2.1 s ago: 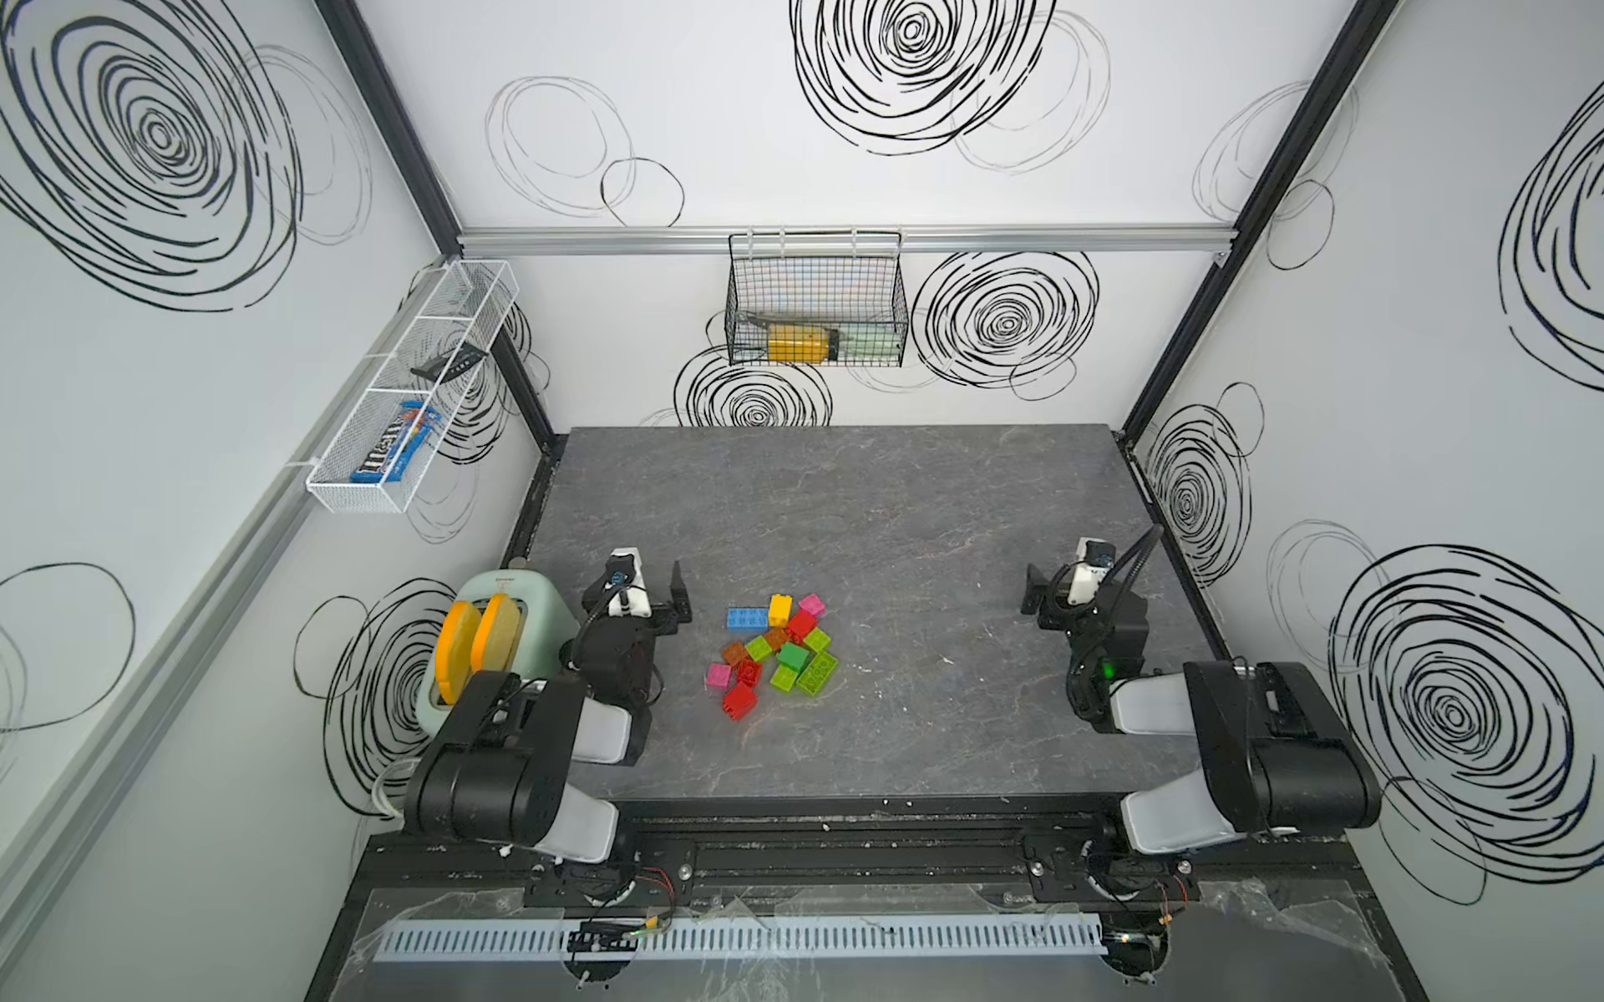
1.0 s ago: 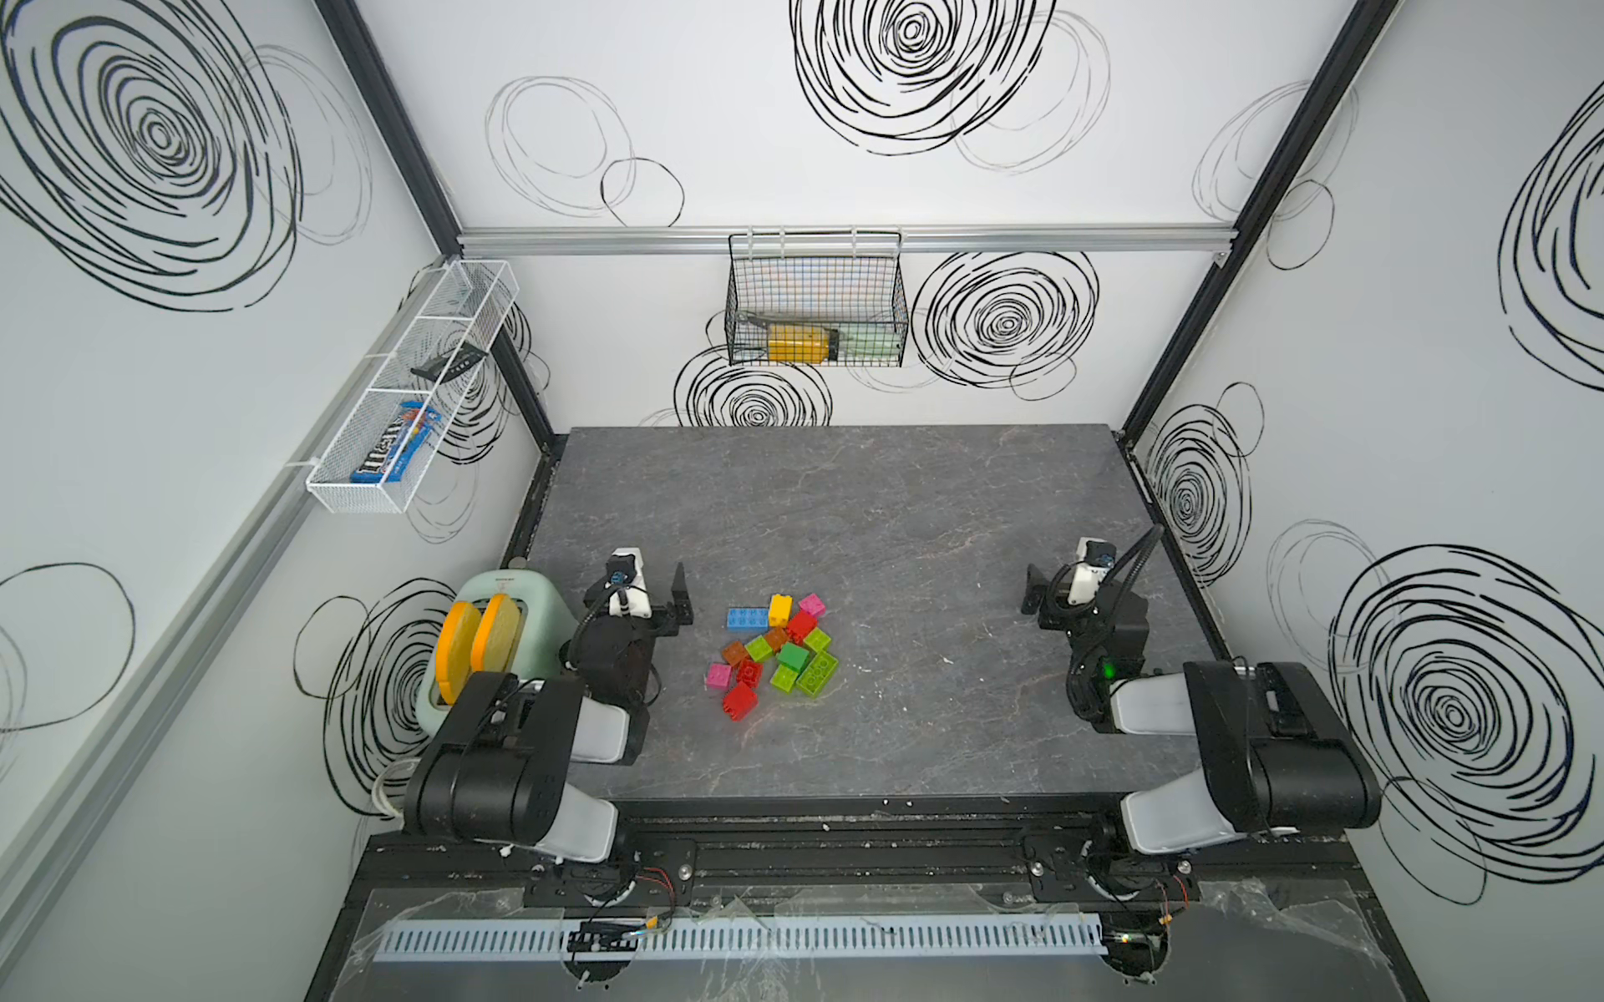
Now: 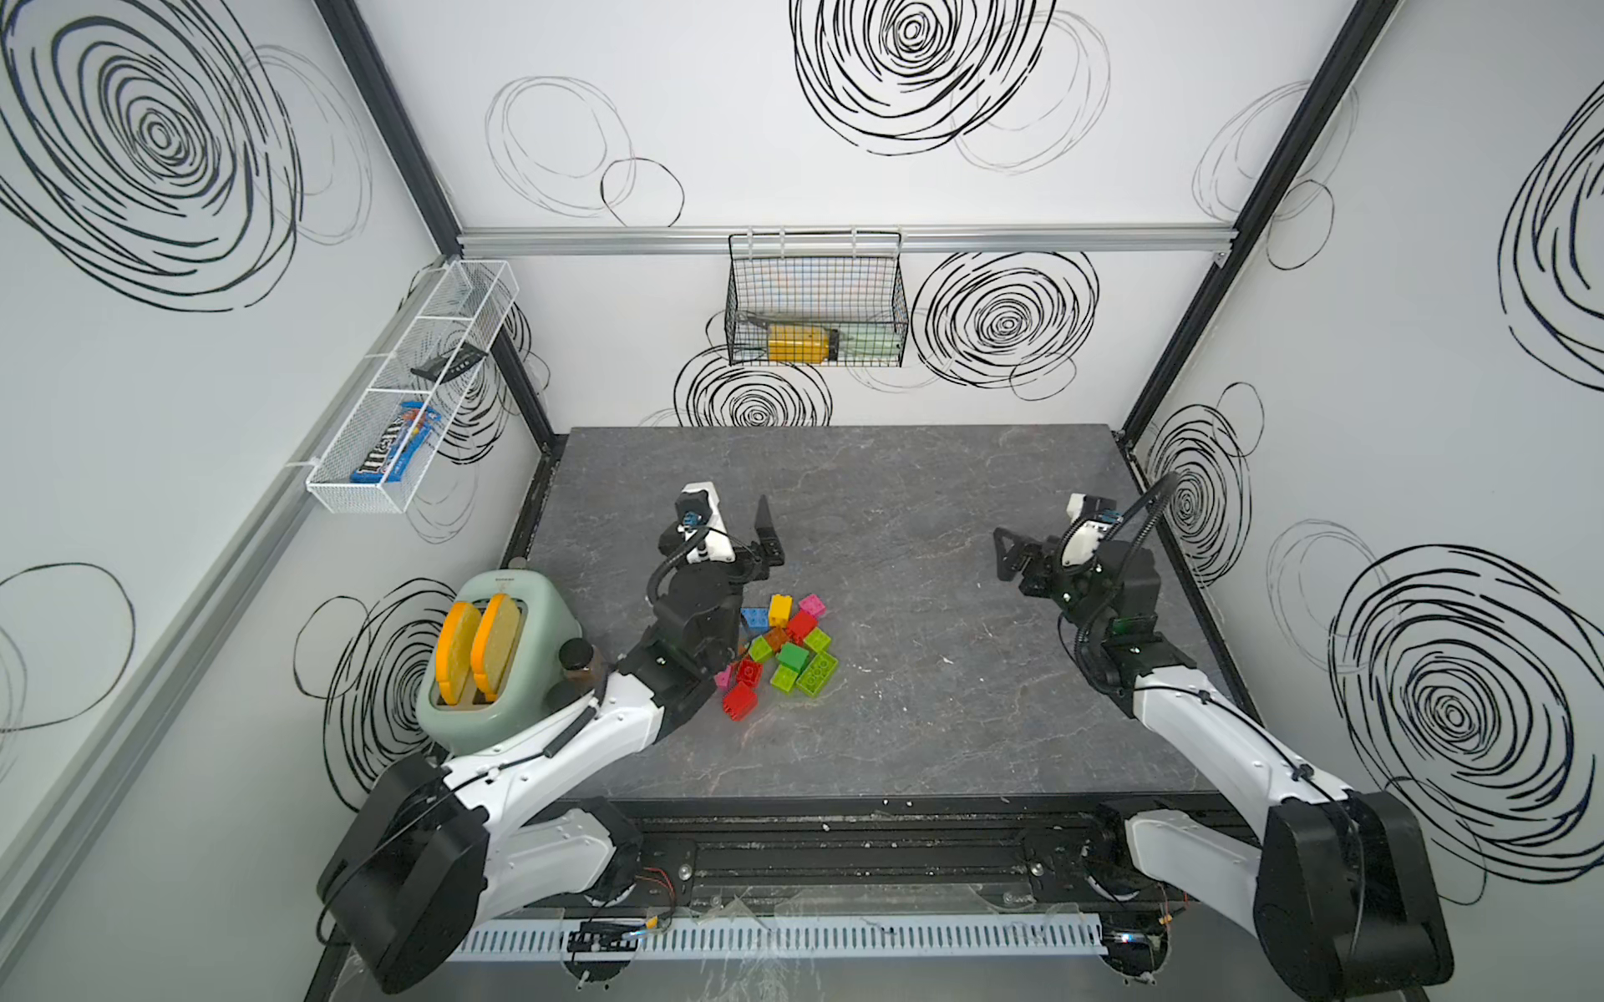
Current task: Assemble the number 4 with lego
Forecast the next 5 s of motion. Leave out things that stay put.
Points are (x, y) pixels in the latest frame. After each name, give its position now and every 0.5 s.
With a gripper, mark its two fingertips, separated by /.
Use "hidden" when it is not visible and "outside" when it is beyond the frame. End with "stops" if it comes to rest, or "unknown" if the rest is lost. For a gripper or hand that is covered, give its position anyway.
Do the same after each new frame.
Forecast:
long lime green brick: (817, 674) (817, 674) (817, 674) (822, 675) (833, 679) (845, 682) stops
small lime green brick: (785, 679) hidden hidden hidden hidden hidden (830, 681) stops
left gripper: (694, 501)/(764, 496) (746, 560)/(792, 572) (789, 625)/(805, 656) (806, 658)/(805, 699) (784, 645)/(787, 682) (762, 632)/(770, 664) (747, 624)/(757, 655) (741, 622)/(751, 656) (731, 618)/(744, 655) stops
right gripper: (998, 529)/(1053, 534) (972, 582)/(1000, 569) (966, 627)/(969, 595) (944, 655)/(931, 615) (898, 658)/(886, 623) (852, 662)/(840, 631) (812, 667)/(795, 638) (789, 668)/(767, 638) (780, 659)/(762, 629) stops

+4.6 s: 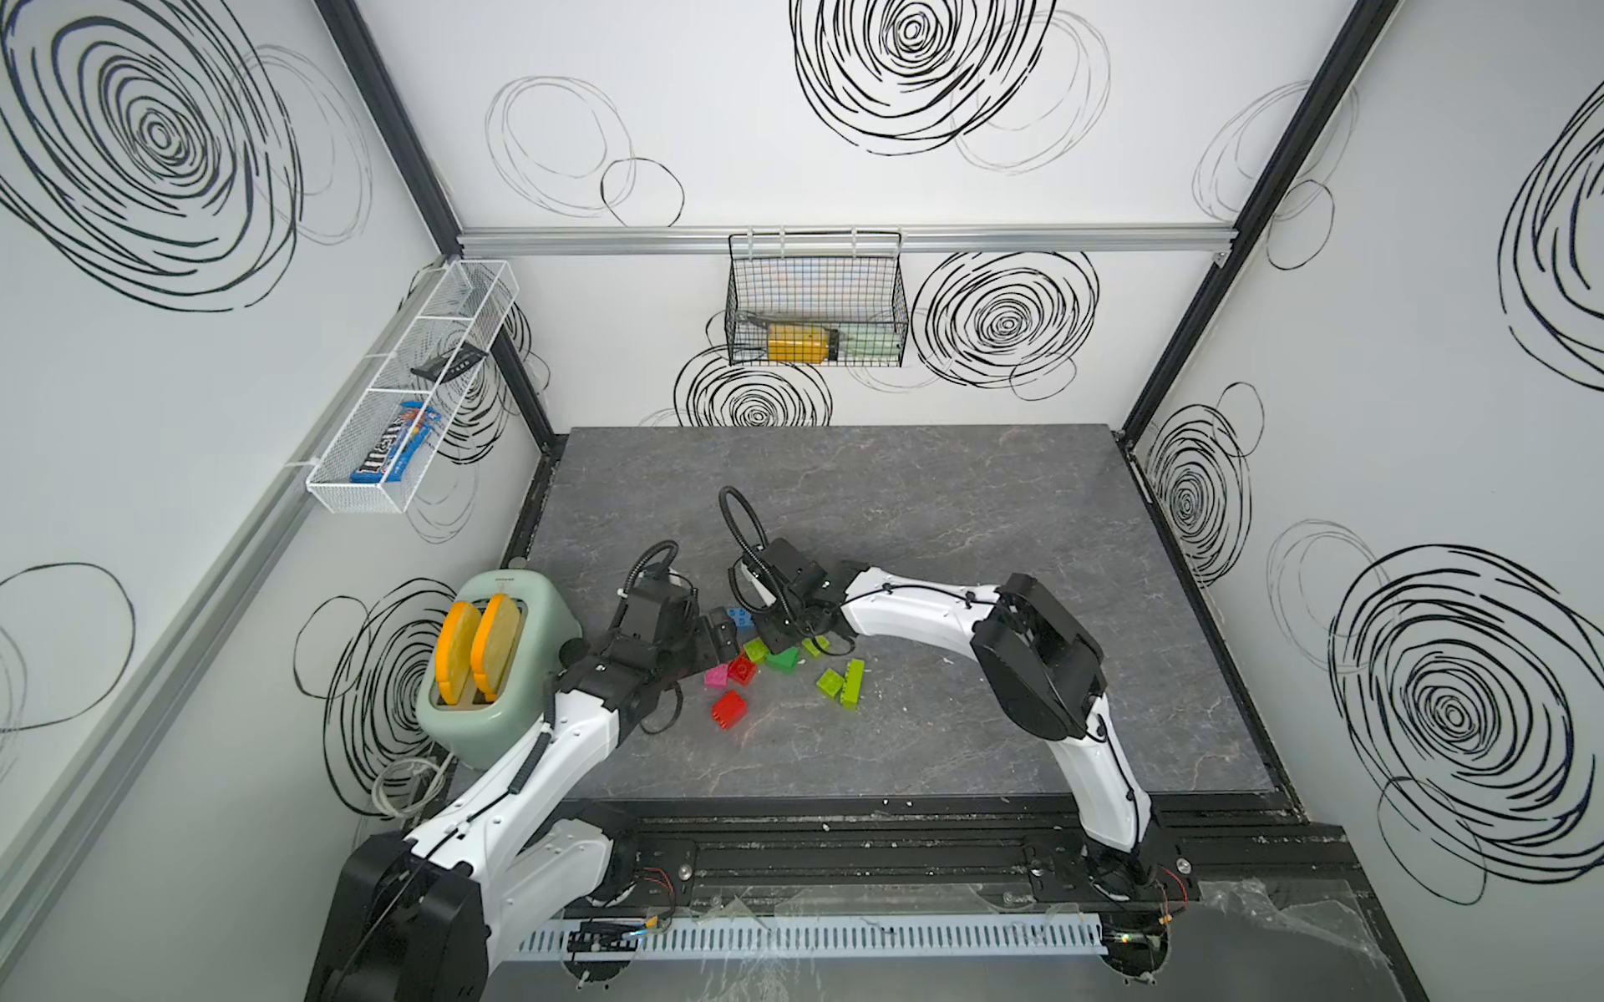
left gripper: (722, 614)/(737, 654) (724, 614)/(739, 654) (726, 614)/(741, 654) (727, 614)/(742, 654) (727, 614)/(742, 654) (730, 614)/(745, 654) (735, 614)/(748, 654) (739, 614)/(752, 654) (739, 615)/(752, 655) (742, 617)/(754, 657) (781, 629)/(784, 669)
right gripper: (772, 651)/(757, 621) (777, 650)/(762, 619) (785, 645)/(770, 617) (787, 646)/(772, 618) (787, 648)/(772, 621) (798, 653)/(783, 626) (813, 658)/(796, 631) (827, 664)/(810, 636) (827, 665)/(808, 637) (830, 666)/(811, 638) (871, 654)/(864, 624)

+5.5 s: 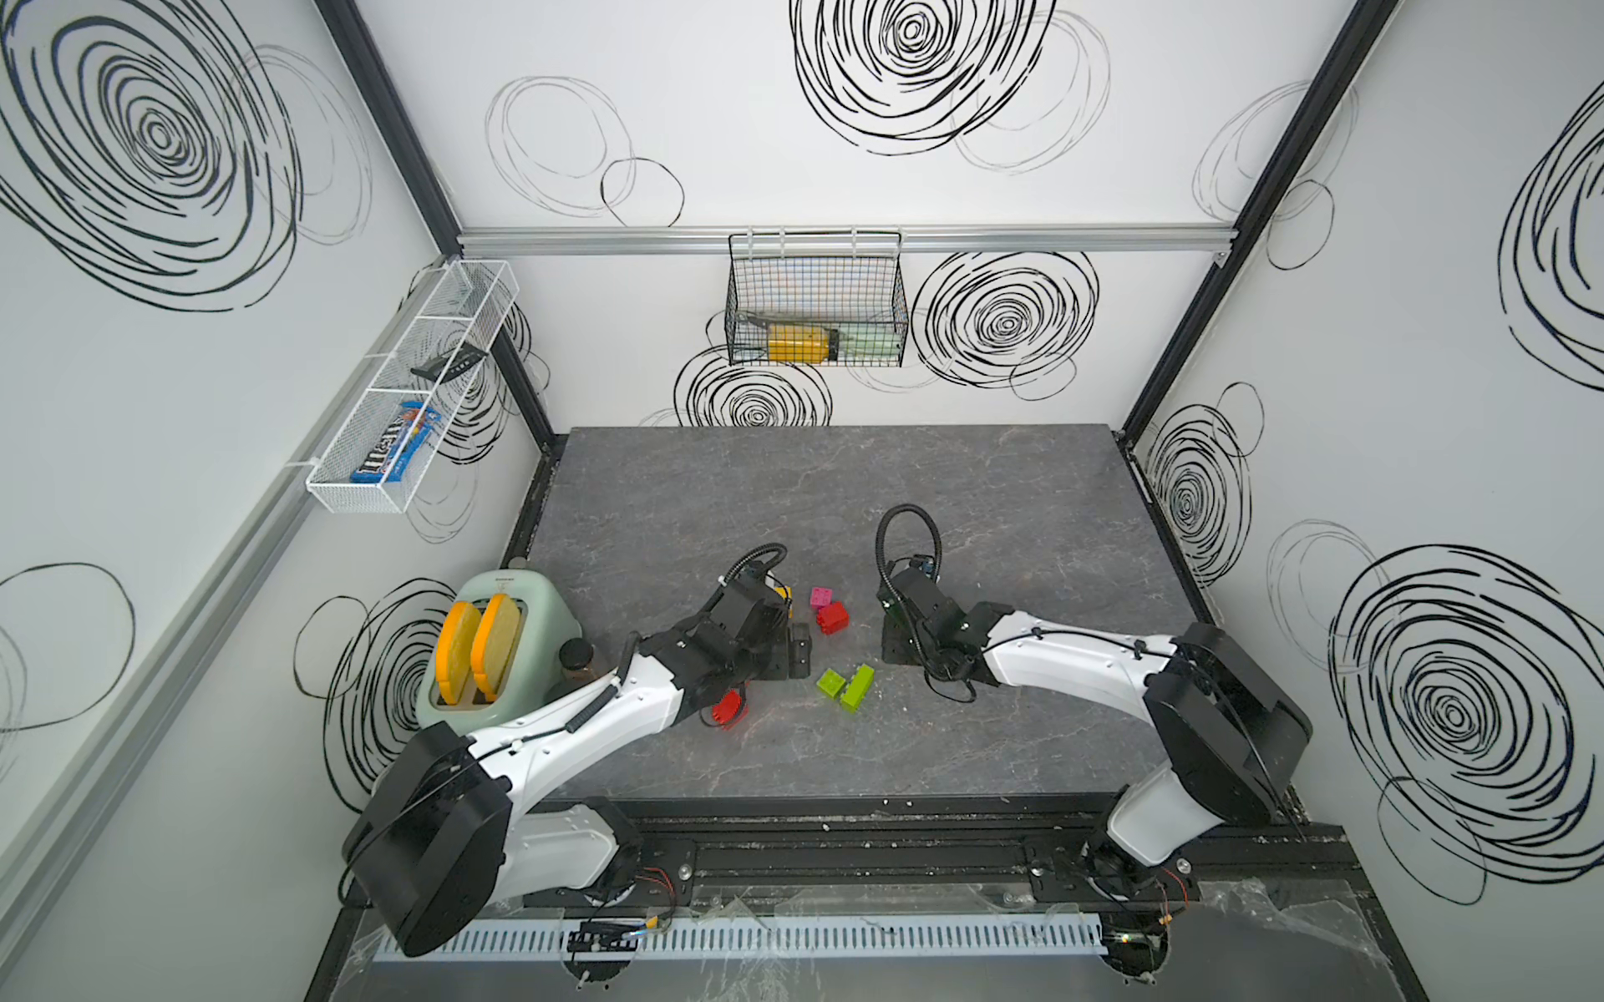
small lime green brick: (830, 681) (830, 681) hidden hidden hidden hidden hidden hidden (914, 626) (913, 640) (906, 646)
left gripper: (807, 629)/(807, 674) (794, 622)/(797, 665) (737, 608)/(751, 650) (724, 606)/(741, 646) (724, 606)/(742, 646) (724, 606)/(742, 646) (724, 606)/(742, 646) (789, 617)/(793, 660) (875, 638)/(865, 682) (896, 639)/(886, 677) (894, 631)/(887, 664)
right gripper: (885, 661)/(885, 629) (879, 666)/(877, 630) (839, 704)/(816, 670) (834, 713)/(804, 682) (838, 710)/(809, 681) (840, 709)/(812, 681) (840, 709)/(812, 681) (884, 662)/(862, 637) (924, 634)/(907, 615) (922, 645)/(904, 628) (914, 649)/(897, 634)

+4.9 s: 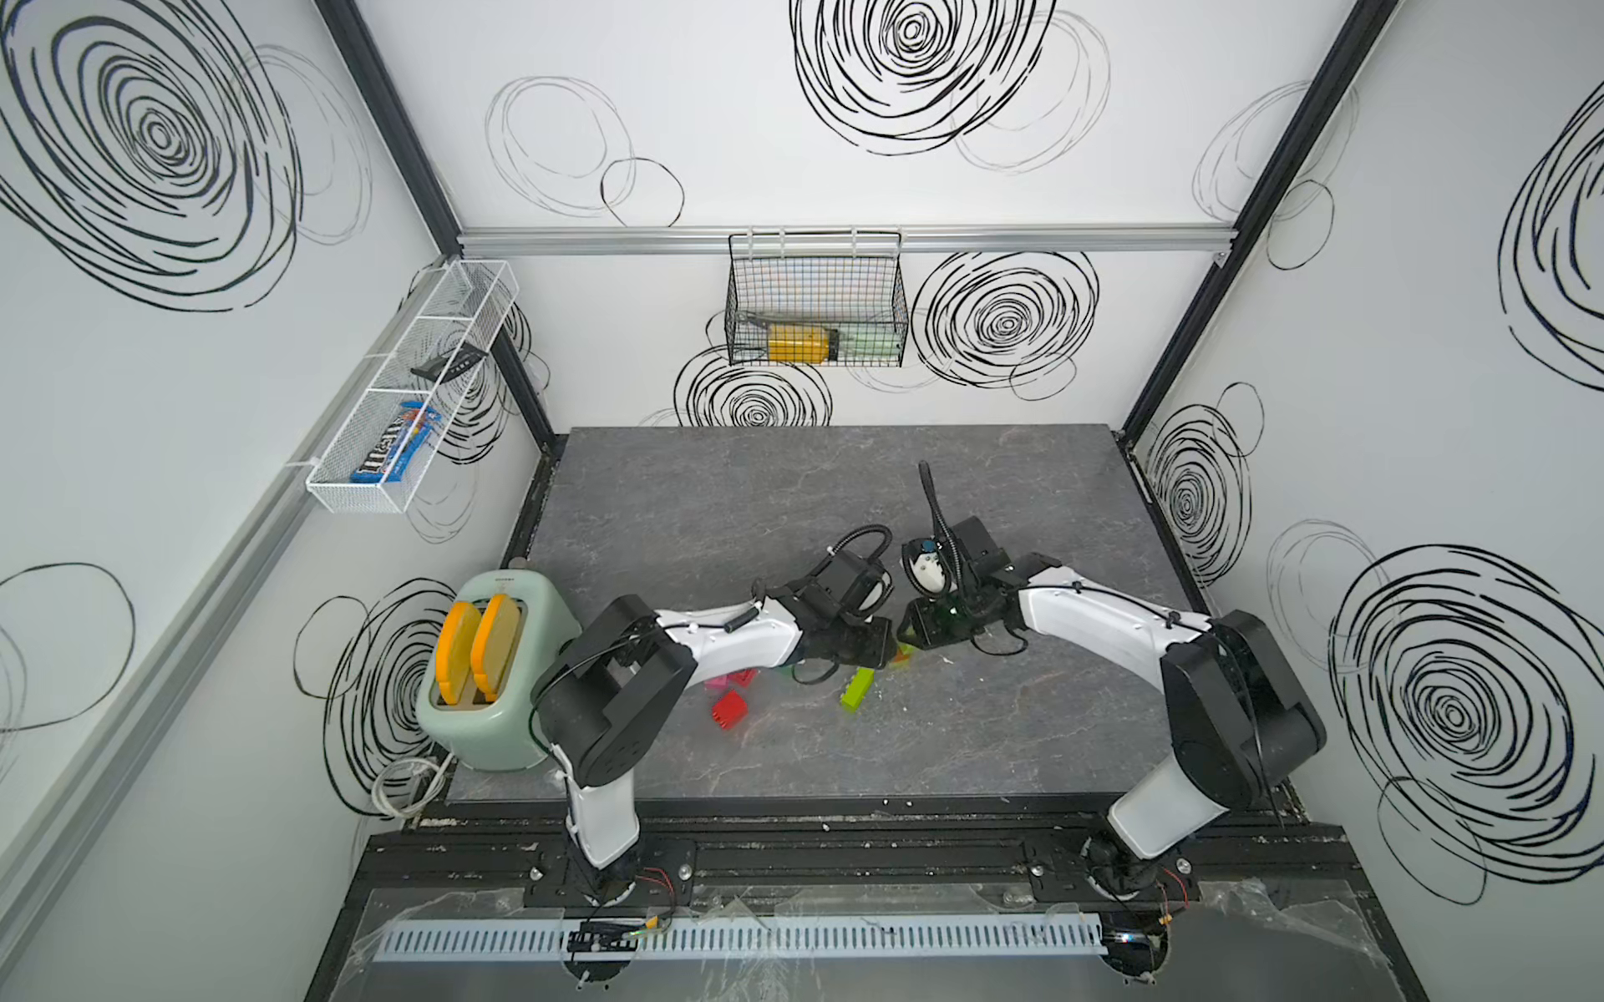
long lime green brick: (857, 686) (857, 686) (857, 686) (858, 686) (861, 685) (862, 684) hidden hidden hidden hidden (828, 703)
left gripper: (895, 631)/(887, 664) (890, 631)/(883, 664) (883, 630)/(876, 664) (874, 638)/(865, 675) (867, 662)/(854, 702) (874, 687)/(856, 727) (899, 708)/(879, 739) (900, 716)/(882, 744) (877, 721)/(856, 757) (854, 726)/(830, 769) (837, 718)/(819, 765)
right gripper: (915, 649)/(897, 634) (907, 652)/(894, 634) (896, 656)/(887, 631) (886, 659)/(879, 626) (884, 659)/(876, 624) (912, 660)/(908, 622) (958, 661)/(958, 618) stops

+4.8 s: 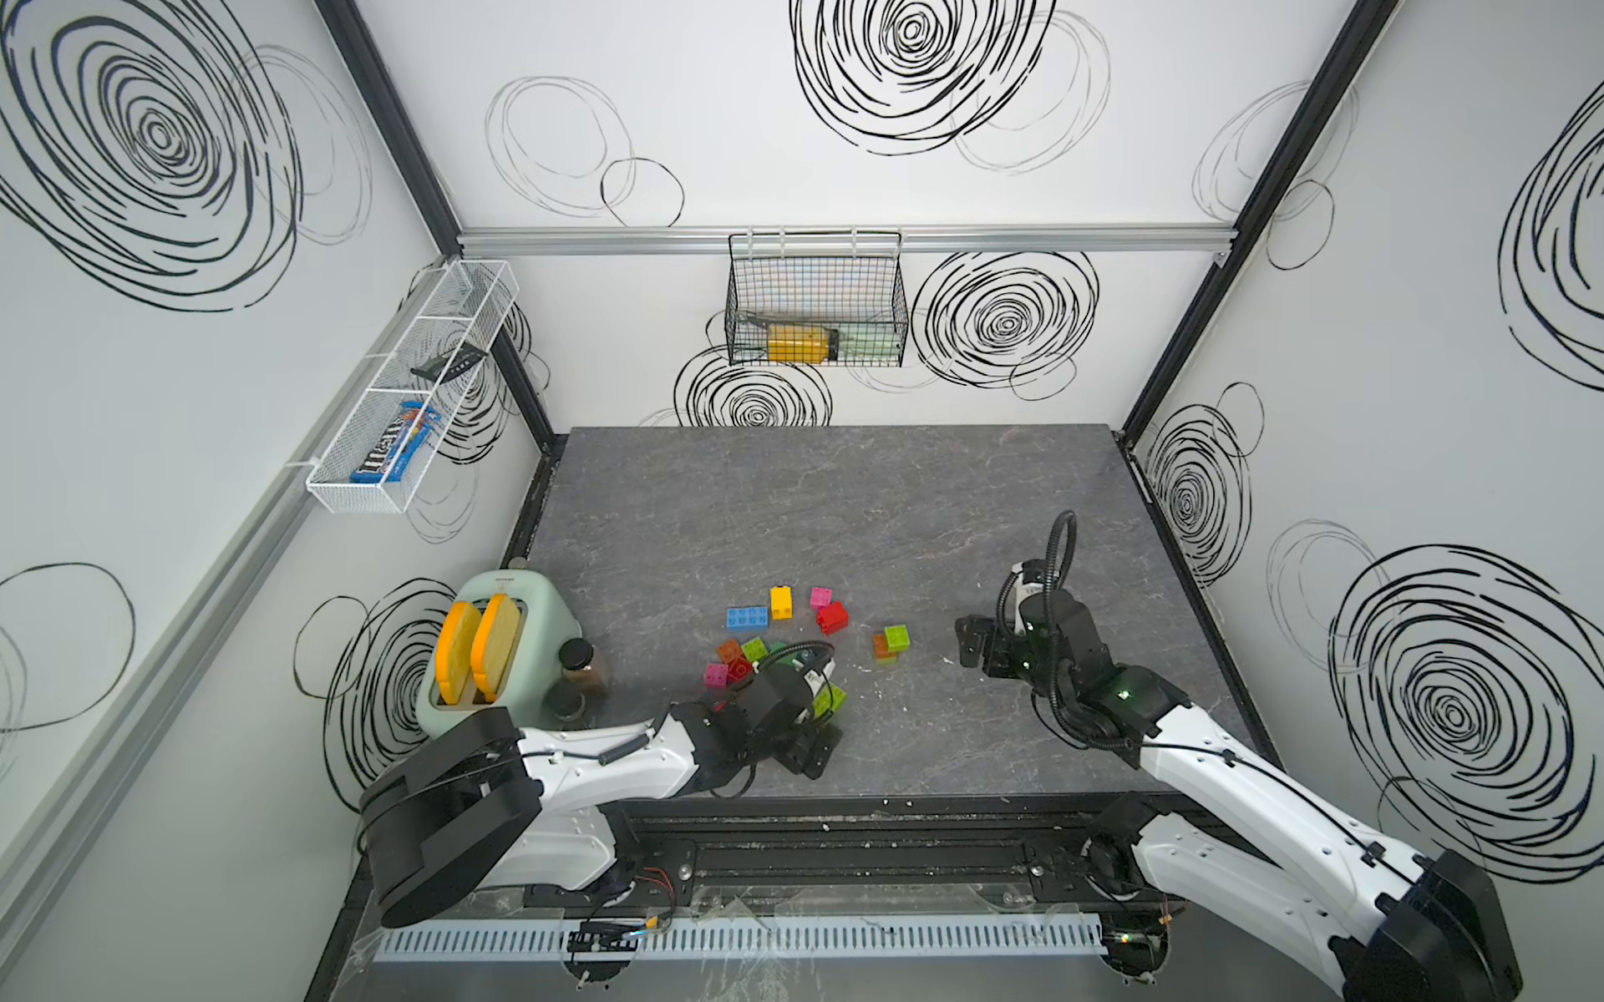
long lime green brick: (827, 704) (829, 702) (830, 701) (832, 700) (853, 666) (861, 635) (859, 632) (862, 638) stops
left gripper: (840, 729)/(815, 777) (833, 701)/(826, 747) (830, 684)/(832, 729) (832, 682)/(834, 727) (846, 653)/(856, 689) (849, 625)/(861, 653) stops
right gripper: (962, 664)/(957, 619) (962, 662)/(956, 617) (962, 661)/(954, 616) (962, 661)/(951, 614) (955, 667)/(935, 623) (953, 670)/(926, 629) (949, 671)/(922, 637) (939, 676)/(914, 651) (932, 671)/(909, 650) (926, 664)/(907, 645) (915, 647)/(903, 633)

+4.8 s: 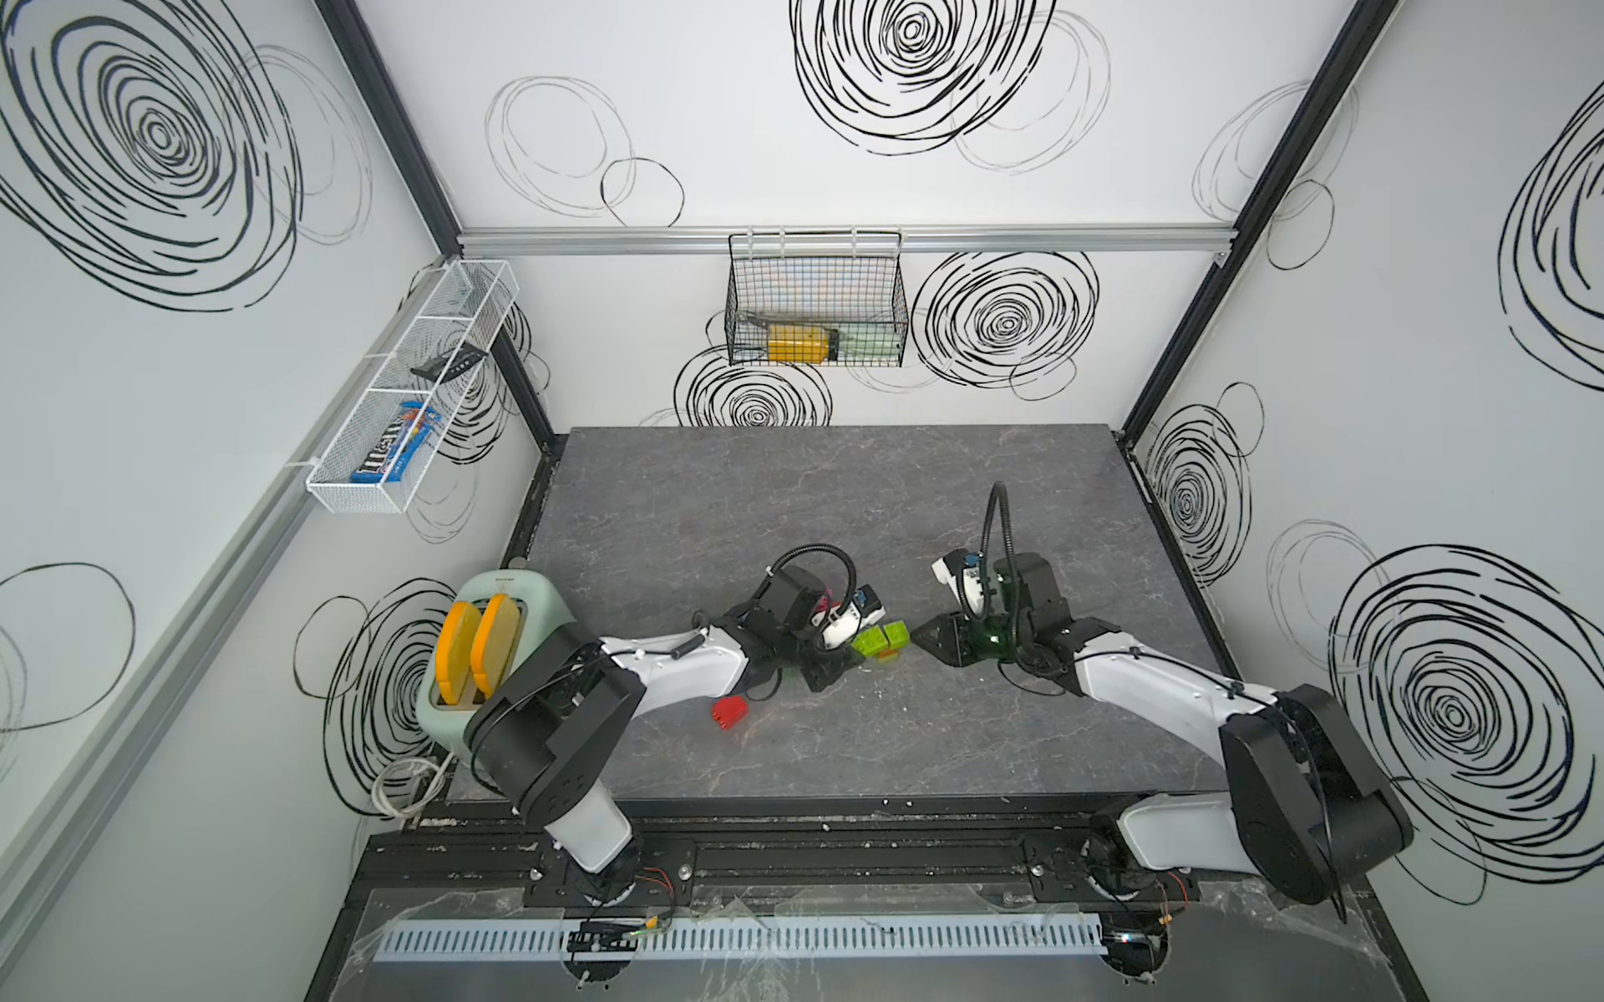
left gripper: (855, 631)/(865, 659) (855, 631)/(866, 659) (855, 631)/(867, 659) (856, 629)/(868, 660) (861, 621)/(874, 663) (845, 609)/(840, 655) (826, 598)/(810, 647) (798, 584)/(791, 632) (749, 561)/(762, 604) (682, 579)/(704, 616) (691, 589)/(713, 623)
right gripper: (922, 649)/(910, 634) (904, 644)/(892, 631) (885, 639)/(875, 629) (885, 639)/(875, 629) (887, 639)/(877, 629) (886, 639)/(876, 629) (884, 638)/(874, 628) (875, 638)/(860, 624) (857, 644)/(830, 619) (799, 689)/(764, 666) (810, 684)/(772, 661)

